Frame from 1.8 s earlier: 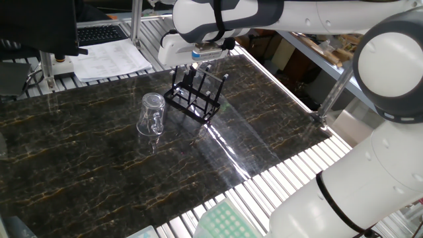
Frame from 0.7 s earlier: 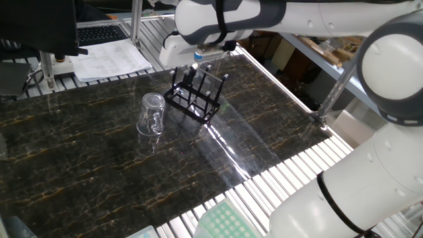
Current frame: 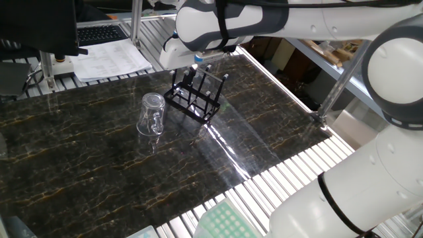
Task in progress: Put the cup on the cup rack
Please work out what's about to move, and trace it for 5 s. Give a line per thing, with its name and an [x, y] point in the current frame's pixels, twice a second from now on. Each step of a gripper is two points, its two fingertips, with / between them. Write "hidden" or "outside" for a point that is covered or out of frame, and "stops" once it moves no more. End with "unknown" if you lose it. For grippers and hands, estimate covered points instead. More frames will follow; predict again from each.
gripper: [187, 84]/[187, 84] [186, 83]/[186, 83] [180, 79]/[180, 79] [177, 80]/[177, 80] [174, 81]/[174, 81] [169, 85]/[169, 85] [168, 83]/[168, 83] stops

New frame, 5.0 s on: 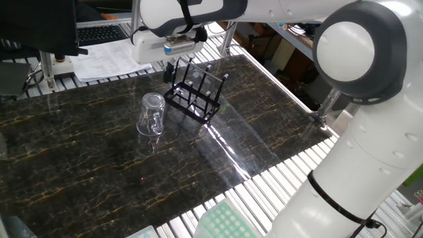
gripper: [168, 82]/[168, 82] [166, 79]/[166, 79] [162, 81]/[162, 81] [157, 80]/[157, 80] [154, 82]/[154, 82] [155, 84]/[155, 84] [154, 86]/[154, 86] [154, 86]/[154, 86] [154, 86]/[154, 86] [154, 86]/[154, 86] [164, 85]/[142, 91]

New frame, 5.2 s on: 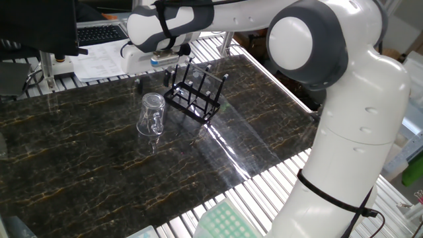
gripper: [164, 87]/[141, 93] [163, 89]/[141, 95] [163, 91]/[140, 97] [163, 94]/[140, 100] [163, 95]/[141, 101] [163, 98]/[141, 104] [163, 99]/[141, 104] [163, 101]/[141, 106] [163, 104]/[141, 110] stops

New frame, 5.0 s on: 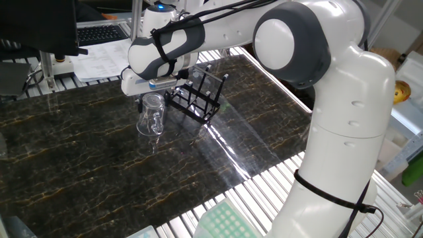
clear glass cup with handle: [151, 115] [151, 115] [151, 115] [152, 115] [152, 115] [152, 110] [155, 98] [159, 83] [162, 78] [165, 72] [169, 65]
gripper: [164, 106]/[141, 112] [164, 106]/[141, 112] [164, 106]/[141, 112] [164, 106]/[141, 112] [162, 106]/[143, 112] [163, 98]/[143, 102] [166, 84]/[145, 89] [171, 73]/[150, 76] [176, 66]/[155, 68] [182, 57]/[162, 59] [182, 57]/[161, 60]

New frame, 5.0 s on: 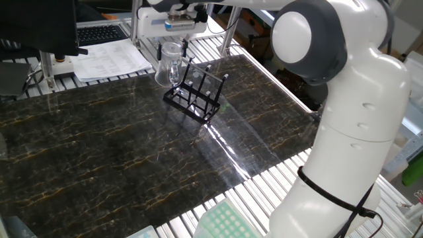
clear glass cup with handle: [169, 65] [170, 62] [170, 63] [170, 65] [171, 67] [171, 70] [172, 72] [172, 75] [171, 80] stops
gripper: [182, 57]/[161, 60] [182, 54]/[162, 57] [181, 54]/[161, 57] [181, 55]/[161, 59] [182, 59]/[163, 62] [182, 62]/[163, 65] [181, 65]/[162, 68] [182, 66]/[163, 70] [181, 73]/[163, 77] stops

